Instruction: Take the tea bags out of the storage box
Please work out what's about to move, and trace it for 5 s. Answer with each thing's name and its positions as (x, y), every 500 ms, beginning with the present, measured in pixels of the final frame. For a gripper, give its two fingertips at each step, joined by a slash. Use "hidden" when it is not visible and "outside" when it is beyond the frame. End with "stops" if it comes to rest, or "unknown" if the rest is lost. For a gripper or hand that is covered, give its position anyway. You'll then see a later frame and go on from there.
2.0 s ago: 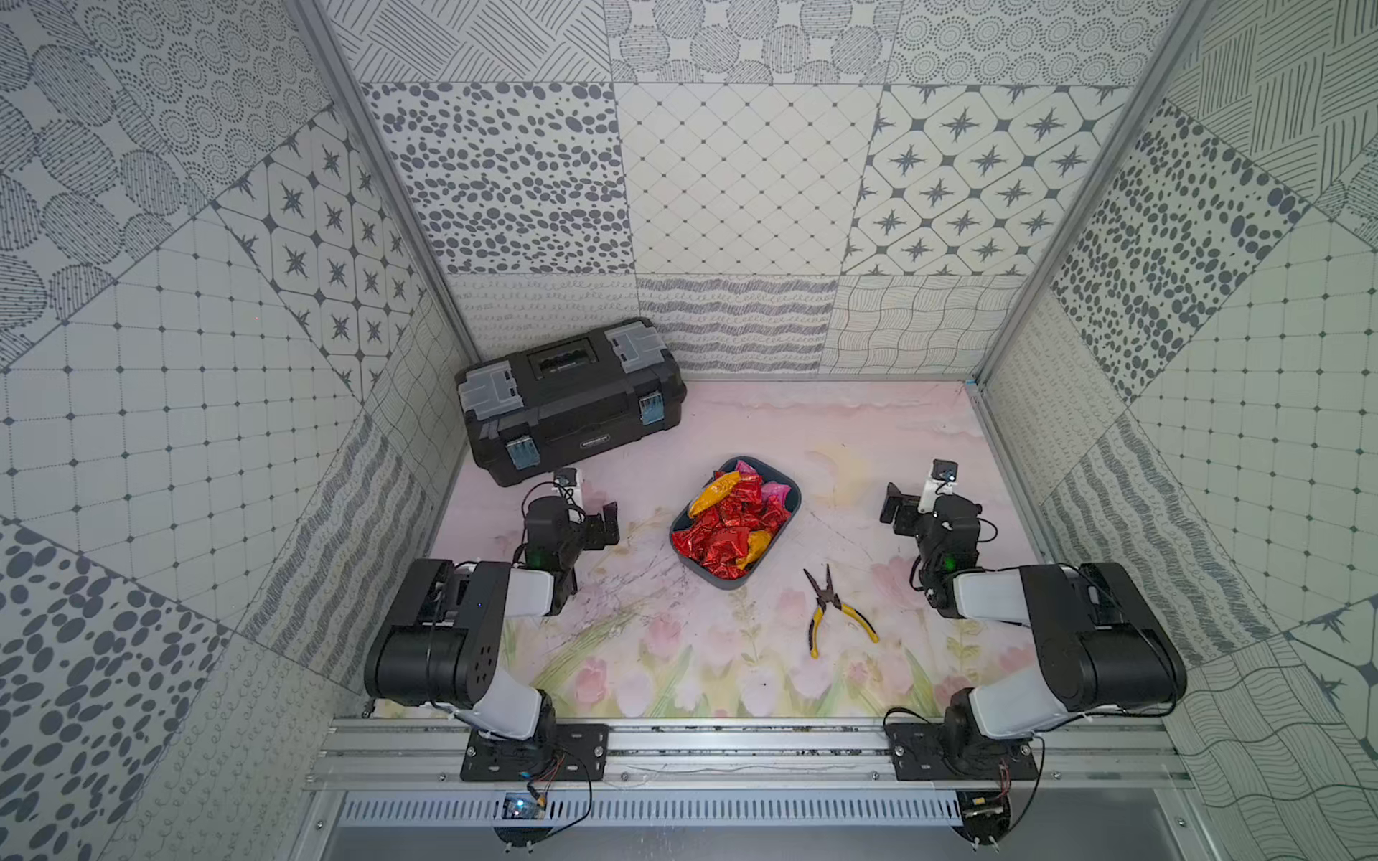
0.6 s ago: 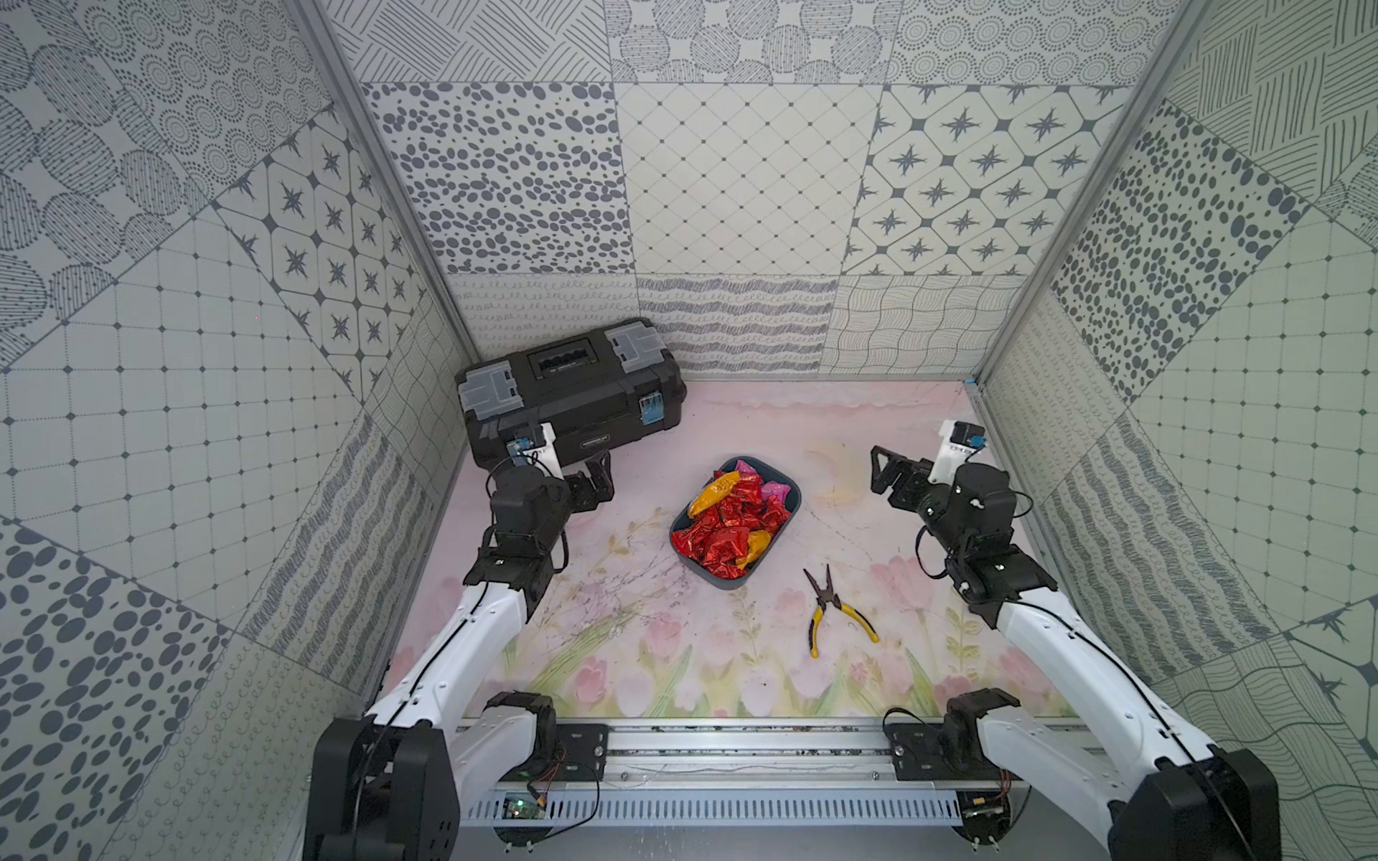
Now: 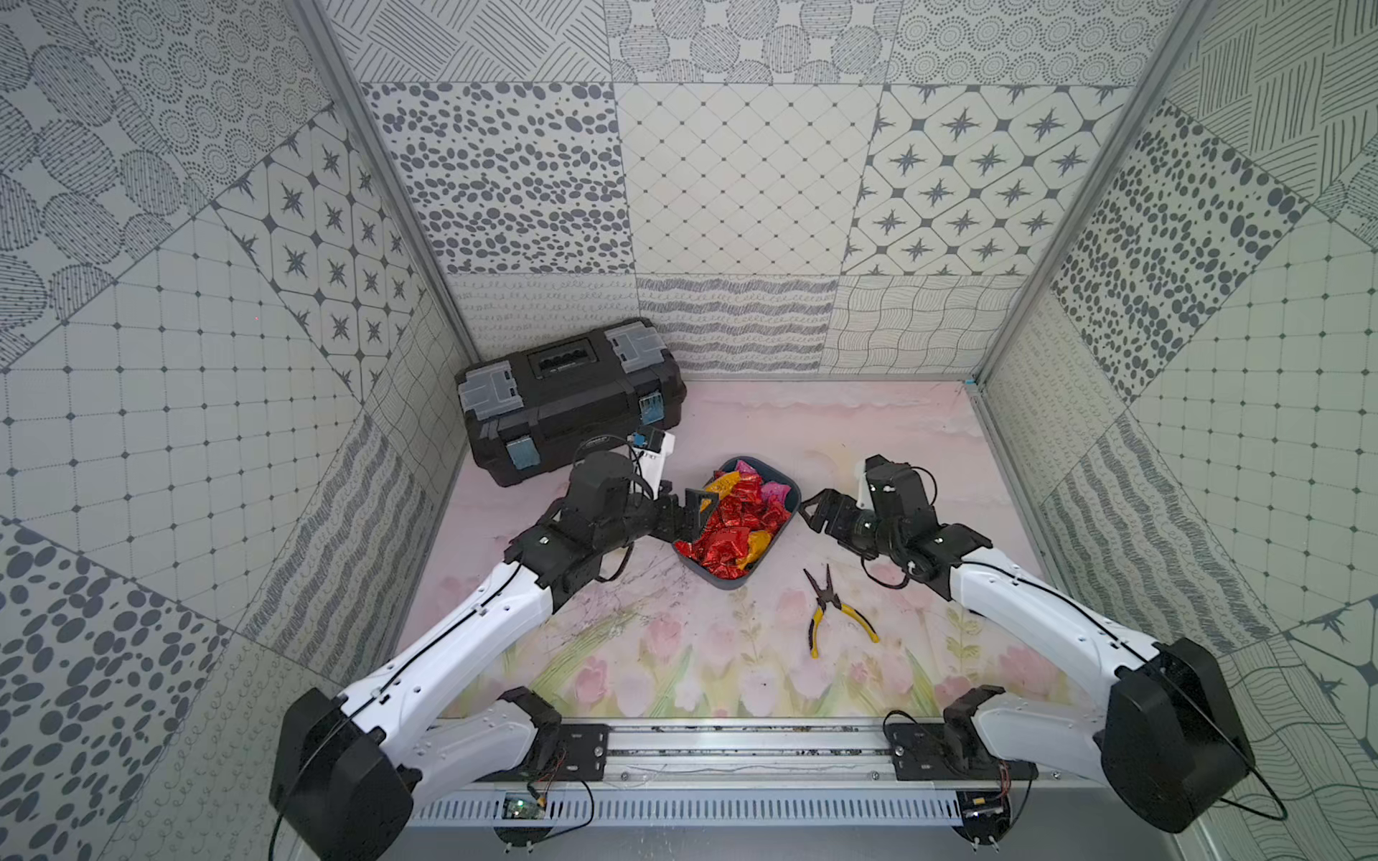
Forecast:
dark blue storage box: (734, 521) (734, 521) (734, 521) (734, 521) (734, 521) (734, 521) (734, 521) (734, 525) (742, 523) (755, 515) (768, 507)
yellow tea bag: (713, 493) (713, 493) (713, 493) (713, 493) (707, 489) (694, 480) (685, 490) (679, 501) (677, 517) (680, 543) (682, 569)
red tea bag: (706, 532) (706, 532) (706, 532) (706, 532) (706, 532) (706, 532) (706, 532) (708, 539) (717, 540) (731, 534) (744, 527)
yellow tea bag: (754, 547) (754, 547) (754, 547) (754, 547) (754, 547) (754, 547) (754, 547) (759, 548) (771, 544) (786, 535) (800, 527)
red tea bag: (764, 514) (764, 514) (764, 514) (764, 514) (764, 514) (764, 514) (764, 514) (759, 516) (764, 512) (777, 503) (790, 495)
red tea bag: (728, 532) (728, 532) (728, 532) (728, 532) (728, 532) (728, 532) (728, 532) (732, 538) (742, 539) (756, 533) (770, 526)
red tea bag: (719, 553) (719, 553) (719, 553) (719, 553) (719, 553) (719, 553) (719, 553) (726, 558) (738, 557) (752, 550) (766, 542)
left gripper: (713, 495)/(706, 530) (745, 499)/(734, 527) (750, 496)/(733, 519) (739, 495)/(723, 510) (721, 488)/(712, 500) (700, 472)/(694, 486) (687, 479)/(683, 493) (681, 490)/(677, 503) (679, 506)/(675, 519) (681, 533)/(676, 544) (682, 559)/(678, 570)
right gripper: (801, 506)/(816, 530) (797, 512)/(814, 534) (797, 517)/(814, 539) (797, 519)/(814, 540) (793, 516)/(808, 536) (783, 509)/(792, 527) (776, 510)/(783, 524) (774, 514)/(782, 525) (784, 503)/(789, 517) (798, 485)/(803, 503) (813, 467)/(816, 489)

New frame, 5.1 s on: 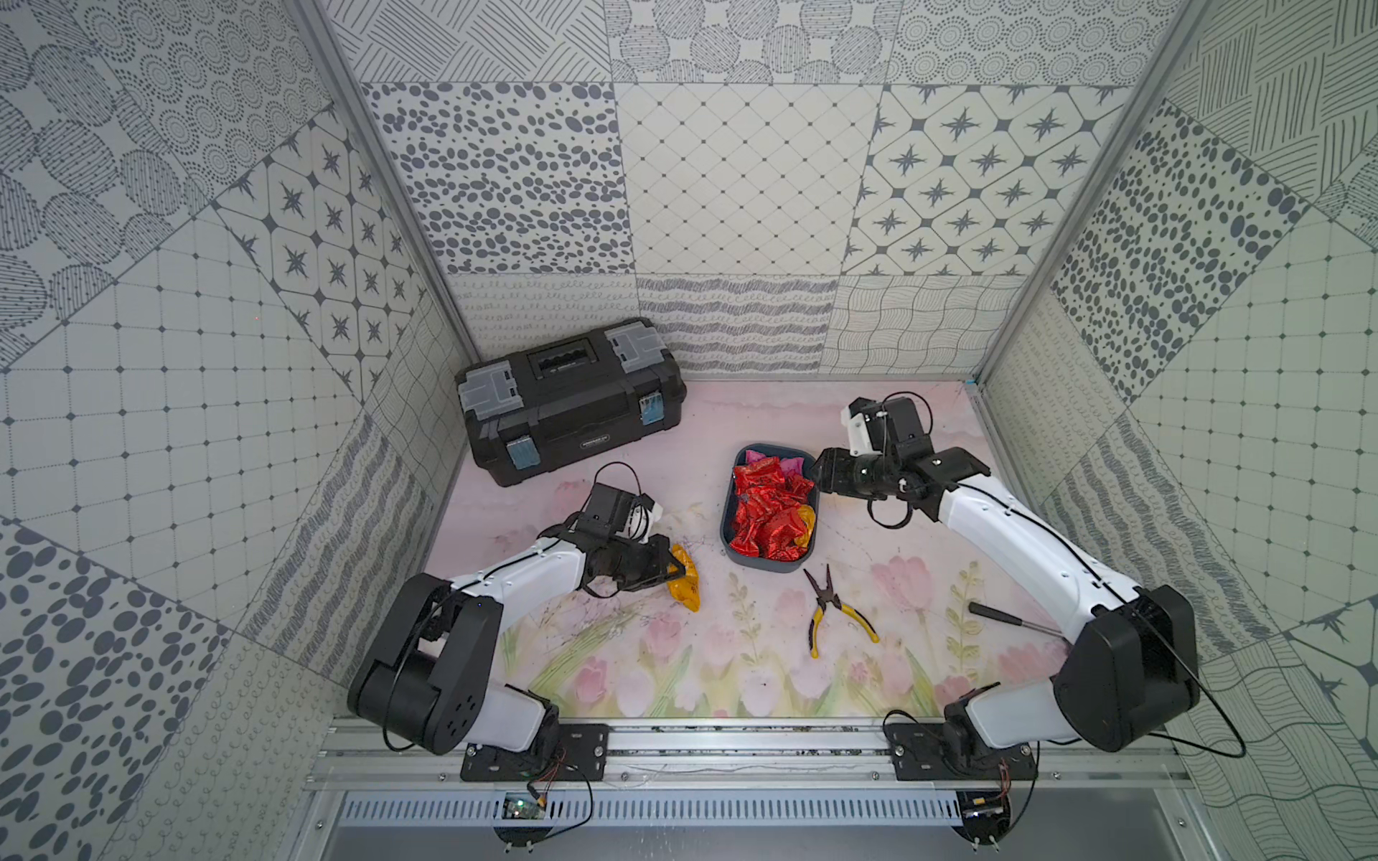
red tea bag: (747, 525) (747, 525) (747, 525) (747, 525) (747, 525) (746, 525) (735, 528) (685, 570) (656, 596) stops
left gripper: (683, 564)/(678, 575) (667, 550)/(661, 569) (674, 536)/(667, 558) (692, 531)/(681, 555) (686, 536)/(675, 562) (682, 535)/(671, 562) (665, 533)/(654, 561) (627, 546)/(621, 575) (614, 561)/(609, 589) (649, 552)/(642, 579) (701, 533)/(694, 557)
right gripper: (816, 463)/(818, 486) (788, 495)/(796, 516) (787, 502)/(795, 523) (781, 506)/(788, 528) (752, 501)/(759, 522) (744, 507)/(752, 524) (736, 511)/(743, 524) (683, 548)/(689, 561) (649, 571)/(659, 585) (694, 550)/(705, 567) (770, 515)/(778, 537)

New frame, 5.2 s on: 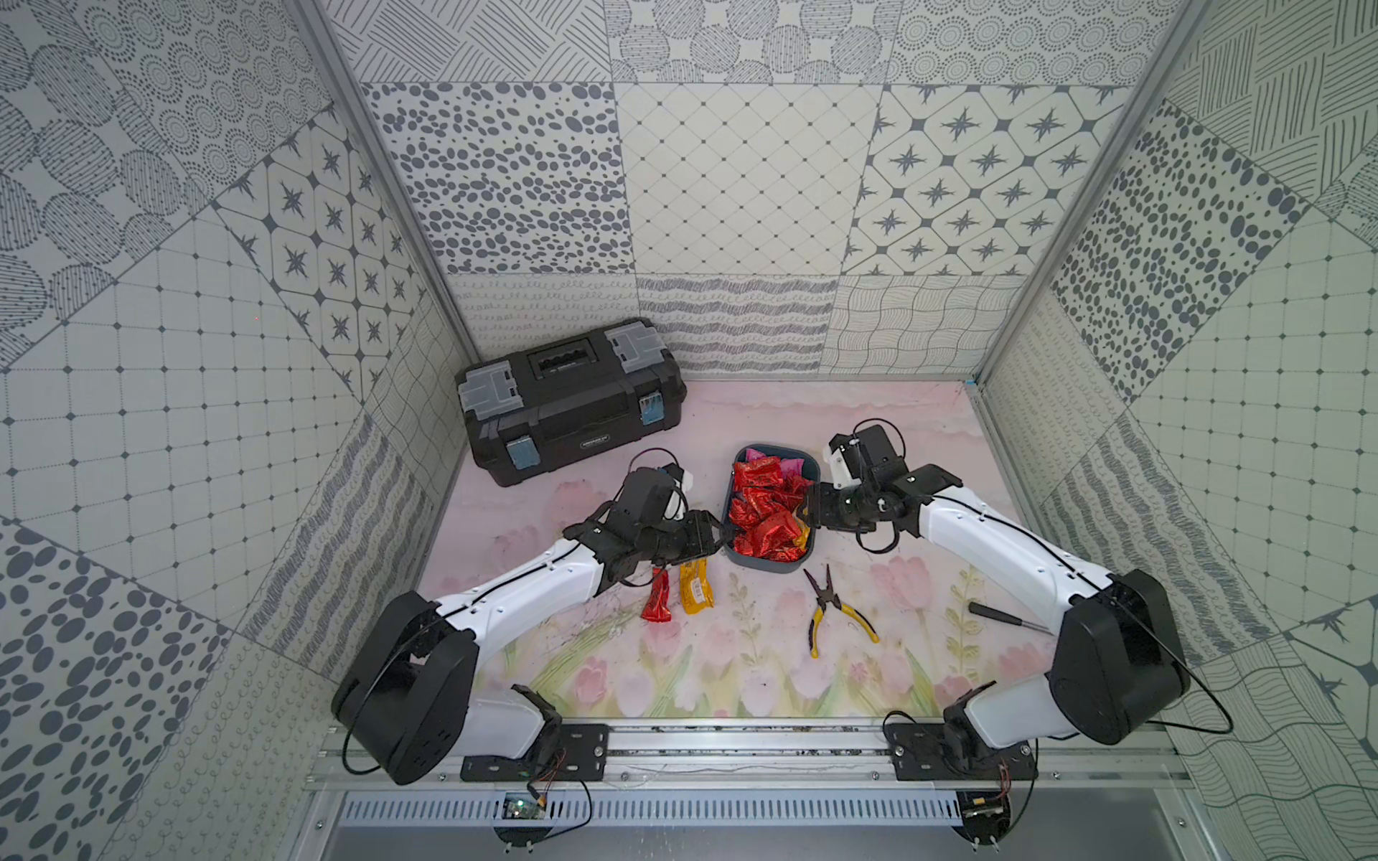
yellow tea bag: (803, 525) (802, 520) (809, 511) (796, 523) (766, 547) (736, 572) (731, 584) (732, 588) (732, 588) (742, 581) (749, 577)
left gripper: (721, 525)/(715, 549) (724, 527)/(716, 551) (720, 525)/(711, 552) (708, 527)/(699, 555) (690, 533)/(679, 561) (671, 539)/(659, 567) (699, 529)/(685, 554) (717, 520)/(704, 544) (718, 514)/(706, 537) (722, 496)/(715, 520) (723, 490)/(717, 513)
right gripper: (801, 502)/(807, 525) (800, 511)/(806, 527) (813, 510)/(816, 523) (800, 526)/(803, 538) (765, 556)/(771, 566) (730, 586)/(738, 595) (785, 540)/(791, 559) (808, 513)/(814, 534) (802, 503)/(808, 520) (801, 484)/(807, 499) (785, 471)/(796, 487)

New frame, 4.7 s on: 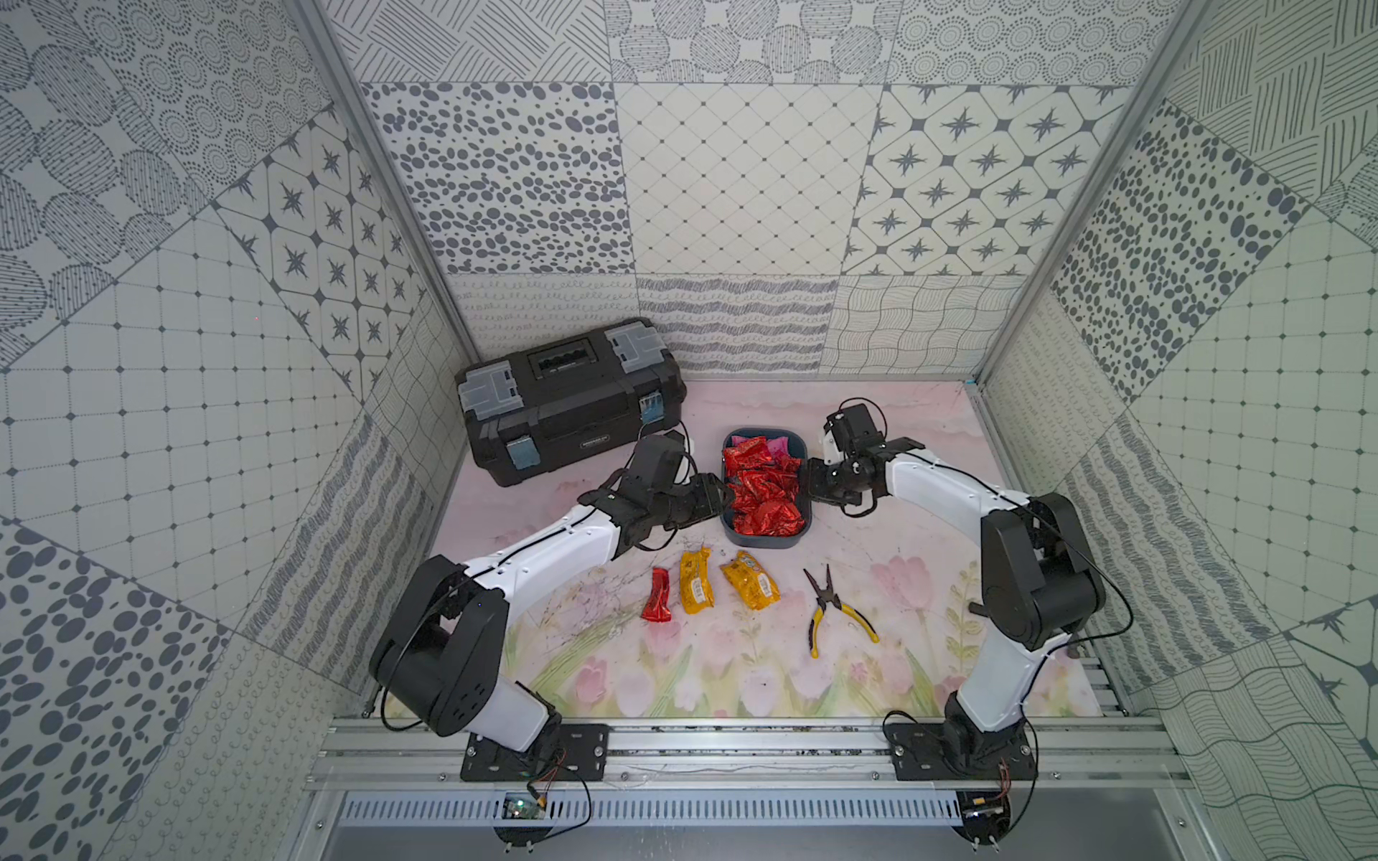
red tea bag: (760, 480) (760, 480) (760, 480) (754, 478) (740, 521) (738, 587) (741, 626) stops
left gripper: (726, 486)/(721, 510) (721, 493)/(715, 514) (704, 512)/(693, 536) (693, 517)/(683, 542) (675, 527)/(664, 553) (665, 533)/(654, 560) (672, 530)/(661, 558) (721, 506)/(713, 534) (754, 504)/(745, 527) (745, 508)/(736, 532) (738, 510)/(730, 534)
right gripper: (801, 476)/(807, 491) (775, 467)/(788, 484) (758, 476)/(769, 493) (760, 471)/(767, 482) (749, 519)/(756, 530) (741, 581)/(748, 590) (732, 609)/(747, 622) (809, 506)/(816, 528) (795, 480)/(801, 502) (775, 467)/(788, 484) (779, 467)/(790, 480)

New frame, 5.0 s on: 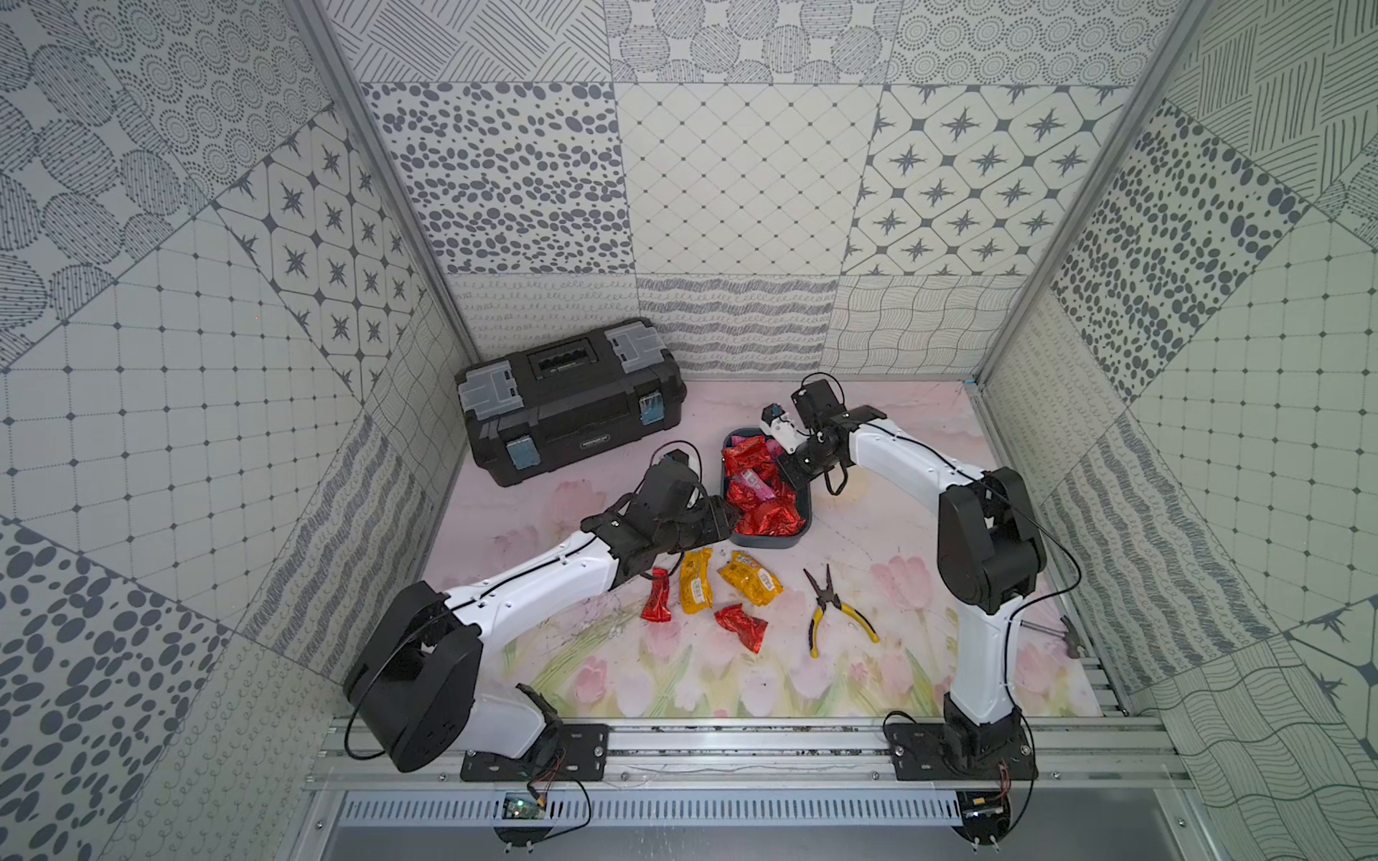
red tea bag: (779, 474) (782, 471) (745, 521) (722, 544) (717, 539) (707, 534) (689, 523) (685, 531) stops
left gripper: (738, 510)/(730, 534) (723, 512)/(715, 540) (719, 511)/(710, 542) (714, 522)/(703, 550) (713, 534)/(703, 551) (702, 530)/(697, 541) (682, 519)/(678, 531) (678, 515)/(674, 535) (676, 497)/(668, 519) (657, 521)/(646, 549) (652, 523)/(642, 551)
right gripper: (779, 467)/(790, 480) (790, 458)/(797, 467) (750, 502)/(757, 510) (726, 519)/(733, 529) (719, 512)/(730, 526) (734, 504)/(747, 523) (788, 500)/(796, 523) (795, 480)/(804, 504) (756, 474)/(769, 493) (741, 489)/(758, 504) (745, 493)/(756, 504)

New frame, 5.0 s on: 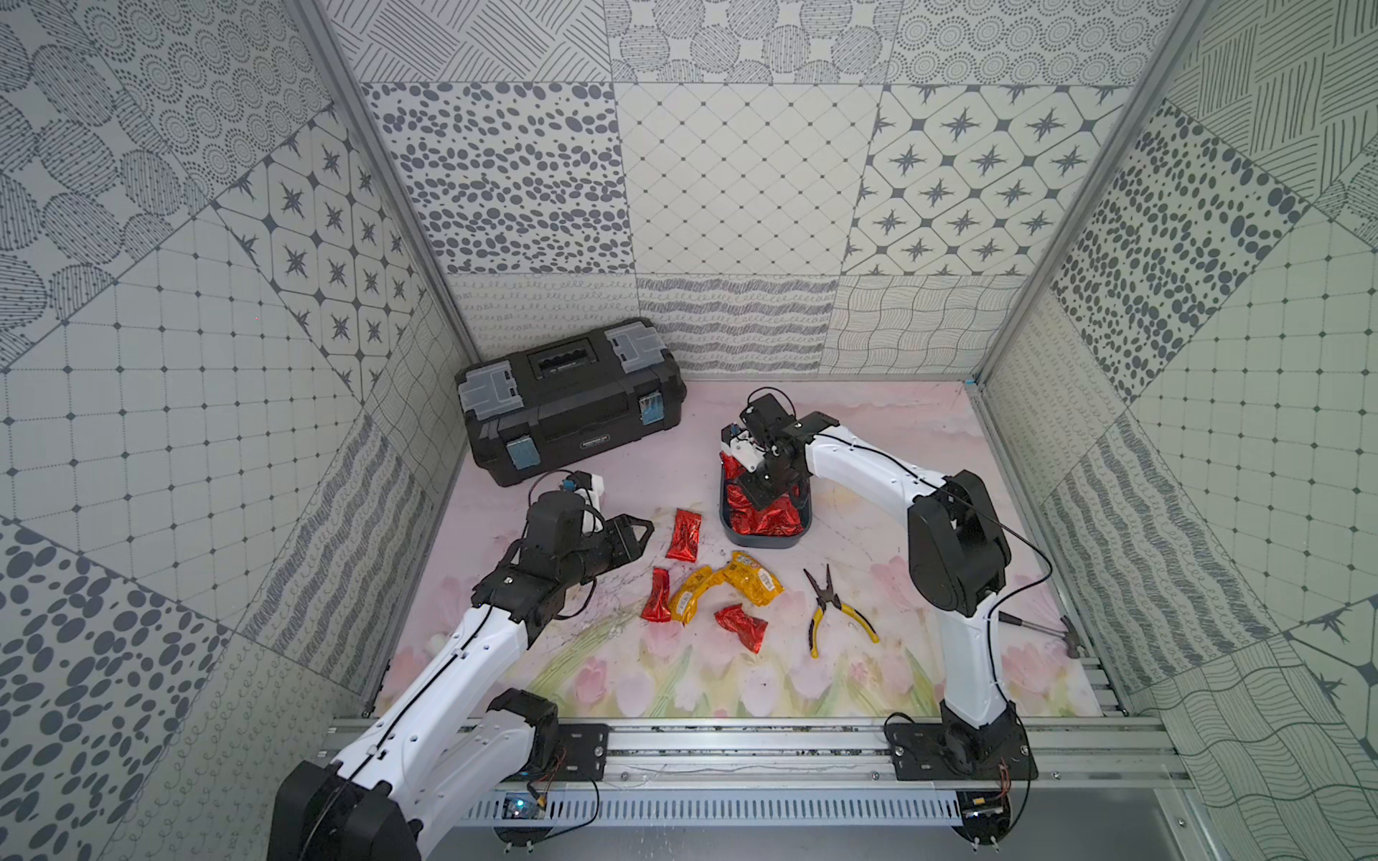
red tea bag: (767, 510) (721, 510) (675, 510) (651, 530) (652, 532) (652, 532) (652, 532) (652, 532) (652, 532) (652, 532) hidden
red tea bag: (760, 519) (760, 519) (760, 519) hidden hidden (760, 518) (759, 516) (758, 514) (742, 518) (663, 547) (618, 568)
left gripper: (652, 523)/(642, 551) (638, 528)/(630, 558) (623, 533)/(618, 565) (608, 541)/(605, 573) (612, 542)/(610, 574) (625, 542)/(621, 572) (628, 540)/(623, 571) (631, 538)/(625, 569) (628, 538)/(622, 571) (601, 549)/(599, 583) (577, 568)/(581, 601)
right gripper: (745, 493)/(756, 504) (716, 500)/(724, 512) (686, 507)/(693, 519) (655, 526)/(663, 539) (669, 514)/(684, 535) (752, 487)/(767, 506) (757, 492)/(770, 508) (763, 496)/(773, 511) (752, 507)/(761, 520) (678, 547)/(687, 557) (627, 568)/(635, 579)

